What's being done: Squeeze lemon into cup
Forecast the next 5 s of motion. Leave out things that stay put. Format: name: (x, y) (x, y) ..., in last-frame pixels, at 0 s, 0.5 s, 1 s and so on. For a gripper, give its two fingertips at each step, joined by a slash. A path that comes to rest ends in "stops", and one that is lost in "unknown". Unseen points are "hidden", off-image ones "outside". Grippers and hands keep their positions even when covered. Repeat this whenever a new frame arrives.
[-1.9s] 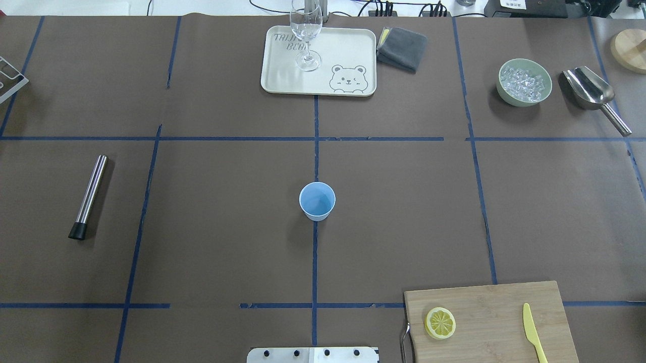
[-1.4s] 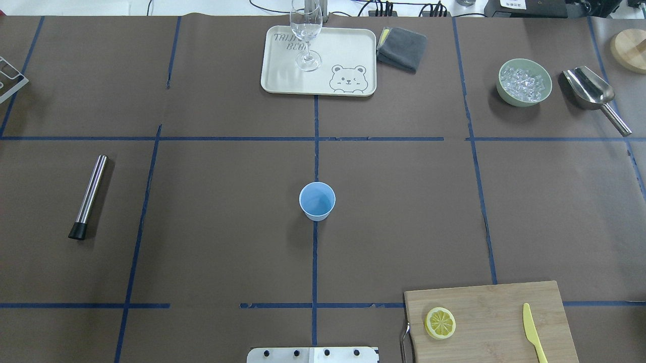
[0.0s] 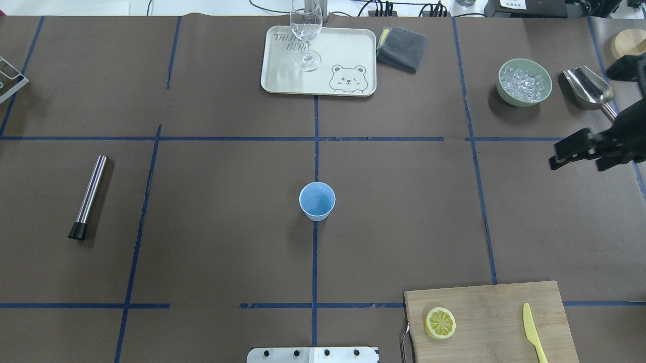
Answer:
robot's left gripper: outside outside outside/(3, 110) outside/(8, 112) stops
robot's right gripper: (556, 165)/(600, 166) (469, 213)/(513, 220) (431, 258)/(475, 266) (413, 298)/(456, 305) (414, 308)/(455, 314) (421, 316)/(462, 321) (421, 322)/(462, 327) (422, 324)/(460, 328) (426, 324)/(454, 327) (426, 323)/(448, 325) (429, 319)/(446, 321)

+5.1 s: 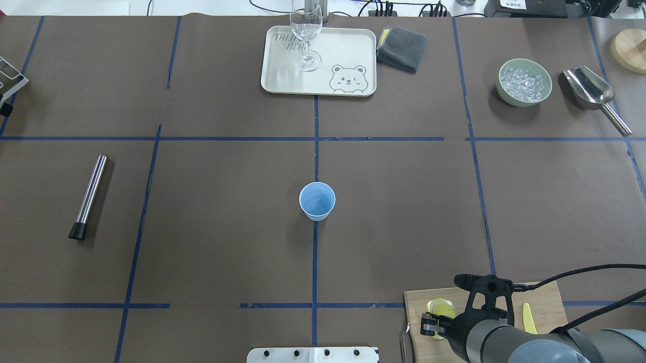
lemon slice: (441, 313) (435, 290) (400, 267) (345, 229) (314, 200) (314, 190) (317, 190) (318, 196) (317, 204) stops
robot's left gripper: outside/(9, 113) outside/(9, 113) outside/(9, 113) outside/(9, 114) outside/(9, 114) outside/(9, 114) outside/(9, 114) outside/(9, 114) outside/(10, 114) outside/(11, 115) (17, 131)/(55, 139)
robot's right gripper: (429, 318)/(446, 320) (425, 295)/(442, 299) (378, 264)/(395, 269) (320, 223)/(334, 229) (303, 200)/(317, 206) (304, 189)/(318, 195) (310, 193)/(323, 198) (311, 195)/(324, 200) (301, 189)/(333, 202) (302, 184)/(341, 201) (369, 182)/(414, 190)

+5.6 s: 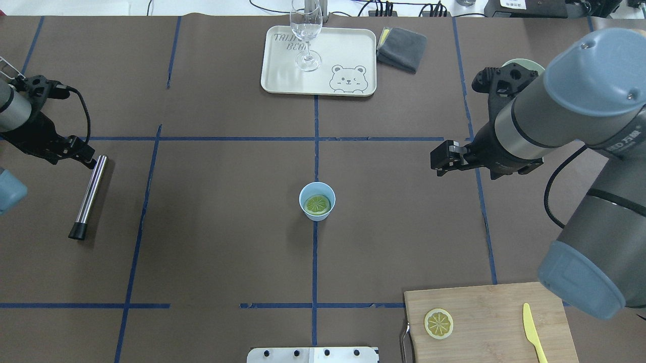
steel muddler with black tip: (89, 198) (89, 198) (89, 198) (91, 198) (95, 195) (105, 128) (129, 108) (184, 118) (248, 129) (285, 122) (294, 121)
robot's left gripper: (58, 160)/(93, 165) (81, 174)/(116, 177) (88, 175)/(117, 178) (98, 178)/(110, 179) (103, 154)/(114, 155) (99, 91)/(112, 94) (146, 86)/(160, 89) (206, 102)/(220, 104) (235, 105)/(251, 106) (270, 96)/(285, 95) (281, 99)/(295, 102)
robot's right gripper: (439, 172)/(488, 175) (445, 170)/(494, 173) (445, 168)/(495, 171) (445, 168)/(495, 171) (447, 165)/(496, 169) (450, 160)/(500, 165) (453, 157)/(503, 162) (467, 144)/(517, 150) (476, 136)/(526, 143) (481, 133)/(531, 140) (513, 131)/(564, 135)

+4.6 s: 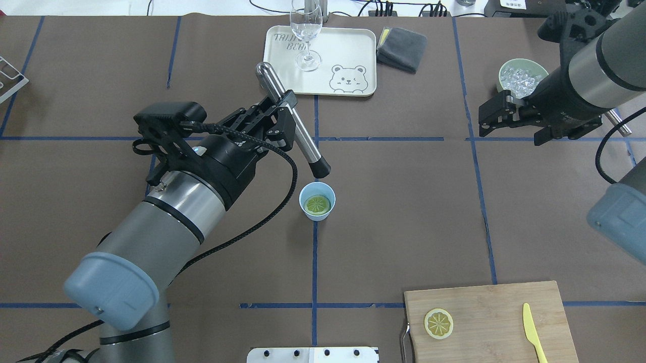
steel muddler with black tip: (293, 120) (294, 123) (294, 142) (300, 149) (308, 153) (315, 157) (316, 170) (318, 173) (318, 151) (275, 122) (166, 123)
robot's left gripper: (276, 96)/(291, 96) (281, 101)/(296, 106) (286, 120)/(300, 125) (293, 130)/(306, 135) (302, 133)/(315, 137) (309, 136)/(321, 140) (311, 152)/(323, 156) (314, 158)/(325, 163) (313, 130)/(326, 136) (283, 95)/(294, 102) (173, 98)/(181, 105)
robot's right gripper: (483, 133)/(533, 140) (532, 129)/(582, 131) (621, 121)/outside (641, 118)/outside (644, 117)/outside (644, 117)/outside (643, 116)/outside (644, 114)/outside outside outside outside

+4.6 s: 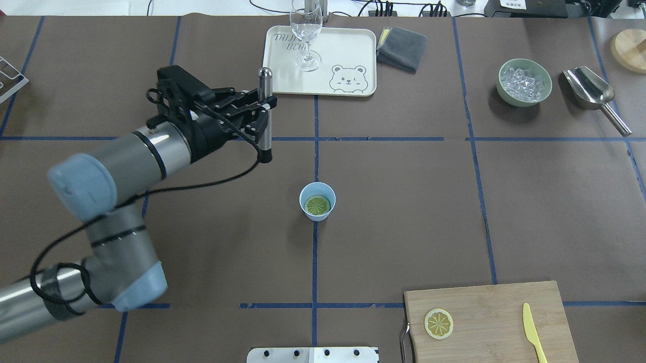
steel muddler with black tip: (264, 115) (142, 127) (65, 150) (50, 167) (84, 183) (110, 195) (116, 199) stops
robot's left gripper: (262, 93)/(273, 100) (140, 103)/(148, 108) (58, 126)/(68, 128) (42, 145)/(54, 145) (95, 166)/(107, 166) (115, 178)/(126, 178) (114, 179)/(128, 178) (95, 165)/(132, 167) (25, 131)/(65, 140) outside outside

